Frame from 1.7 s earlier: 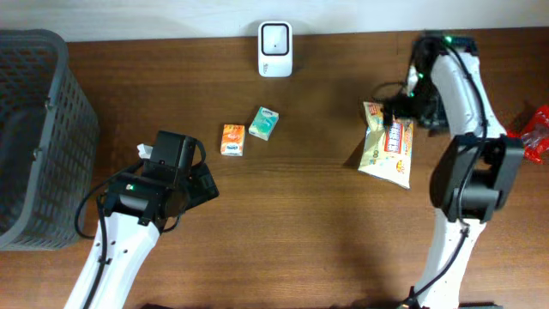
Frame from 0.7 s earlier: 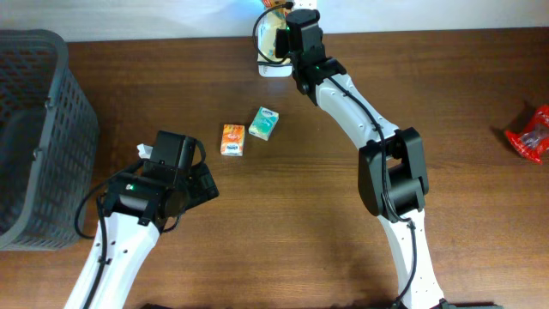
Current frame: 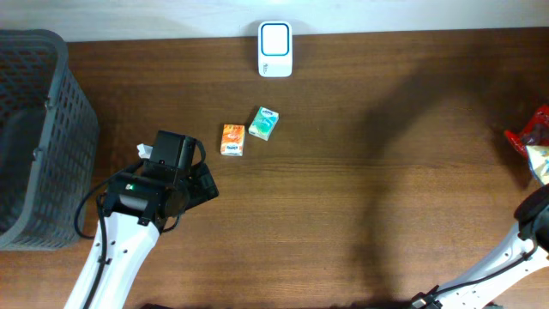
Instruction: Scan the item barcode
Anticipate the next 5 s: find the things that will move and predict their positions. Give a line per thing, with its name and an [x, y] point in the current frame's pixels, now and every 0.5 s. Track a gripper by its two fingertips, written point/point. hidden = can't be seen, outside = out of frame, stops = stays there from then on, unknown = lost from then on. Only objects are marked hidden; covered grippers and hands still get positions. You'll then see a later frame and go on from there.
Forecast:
yellow snack bag: [544, 163] [537, 161] [532, 160] [532, 160] [532, 160] [532, 160] [532, 160] [532, 160] [532, 160] hidden hidden
teal tissue pack: [263, 123] [263, 123] [263, 123] [263, 123] [284, 108] [297, 50] hidden hidden hidden hidden hidden
orange tissue pack: [232, 140] [232, 140] [232, 140] [232, 140] [232, 140] [232, 140] [232, 140] [232, 140] [232, 140] [232, 140] [248, 132]
red snack bag: [533, 134] [525, 125] [519, 118] stops
right gripper: outside outside [311, 97]/[330, 109] [272, 112]/[272, 129] [291, 103]/[288, 112] [297, 46]/[297, 57] [279, 35]/[283, 45] [386, 44]/[389, 57] [497, 82]/[501, 97] [445, 95]/[464, 110] [361, 84]/[377, 101]

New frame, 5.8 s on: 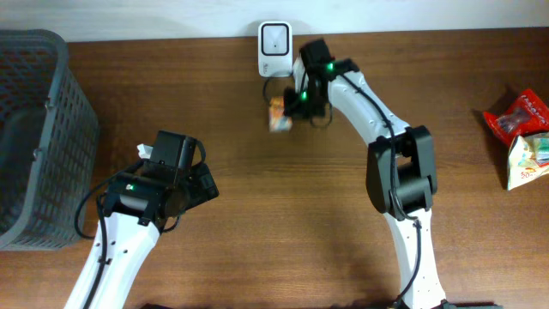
orange tissue pack: [280, 115] hidden hidden hidden [537, 130] stops
left gripper: [204, 172]/[213, 194] [204, 172]/[213, 194] [204, 172]/[213, 194] [204, 172]/[213, 194] [204, 172]/[213, 194] [204, 172]/[213, 194] [204, 172]/[213, 194] [204, 172]/[213, 194] [205, 172]/[213, 194] [198, 176]/[212, 197] [156, 198]/[207, 205]
right gripper: [286, 98]/[286, 115] [290, 27]/[292, 41] outside outside [389, 182]/[391, 216] [380, 187]/[403, 198] [370, 193]/[419, 175] [384, 186]/[435, 181] stops

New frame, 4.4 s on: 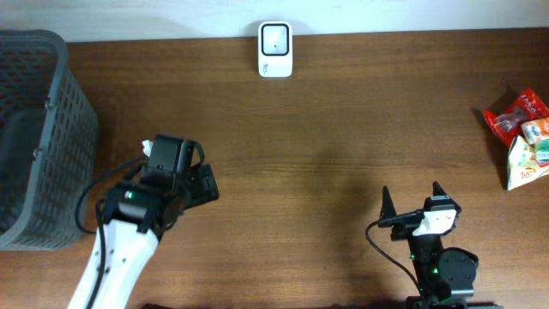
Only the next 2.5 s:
left gripper: [206, 172]/[214, 196] [164, 194]/[208, 204] [144, 195]/[195, 197] [137, 194]/[188, 193] stops

